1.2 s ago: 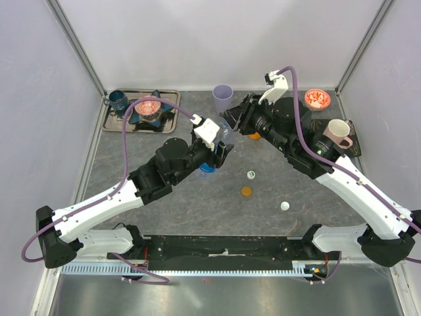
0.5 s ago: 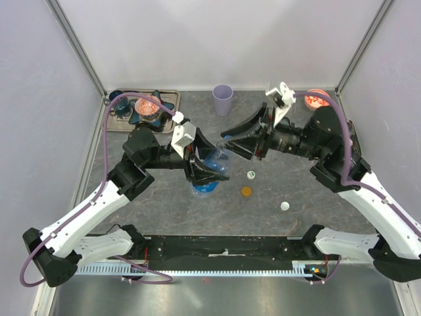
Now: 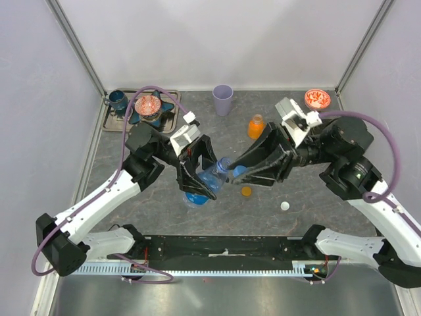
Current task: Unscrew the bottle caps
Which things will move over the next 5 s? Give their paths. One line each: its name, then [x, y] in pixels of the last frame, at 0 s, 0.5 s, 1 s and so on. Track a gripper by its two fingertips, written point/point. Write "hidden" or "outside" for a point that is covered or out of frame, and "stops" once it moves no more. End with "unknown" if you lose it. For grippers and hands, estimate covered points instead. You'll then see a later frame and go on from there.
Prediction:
clear water bottle with blue label: [205, 184] [192, 180] [172, 181] [171, 183] [172, 184] [174, 183] [181, 182] [188, 181] [192, 181] [201, 166] [208, 153]
blue bottle cap: [239, 172] [252, 157] hidden hidden hidden hidden hidden hidden [218, 176] stops
robot's left gripper: [228, 181]/[217, 196] [209, 171]/[207, 188] [179, 164]/[187, 178] [180, 166]/[188, 179] [180, 167]/[188, 179] [180, 167]/[189, 179] [195, 168]/[202, 178] [204, 164]/[210, 175] [205, 167]/[210, 178] [199, 161]/[210, 178] [154, 153]/[174, 163]
robot's right gripper: [232, 176]/[229, 166] [234, 138]/[240, 134] [221, 176]/[226, 174] [219, 176]/[225, 175] [214, 173]/[223, 172] [209, 159]/[227, 156] [215, 123]/[232, 118] [200, 150]/[214, 142] [196, 153]/[203, 148] [199, 153]/[203, 150] [223, 117]/[230, 115]

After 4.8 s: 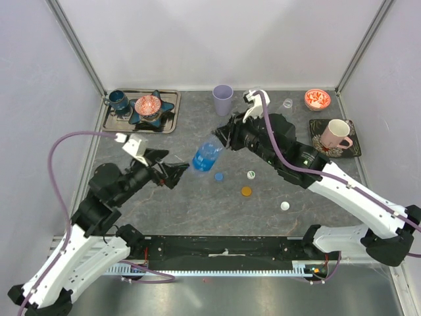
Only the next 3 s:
clear water bottle with blue label: [208, 153] hidden hidden [224, 130] stops
robot's left gripper: [169, 151]/[188, 162] [152, 161]/[171, 175] [159, 167]/[177, 180] [163, 169]/[180, 183] stops
robot's right gripper: [216, 129]/[222, 127] [220, 116]/[227, 115] [221, 109]/[228, 109] [223, 110]/[230, 110] [221, 113]/[233, 112] [219, 113]/[236, 112] [217, 114]/[234, 113]

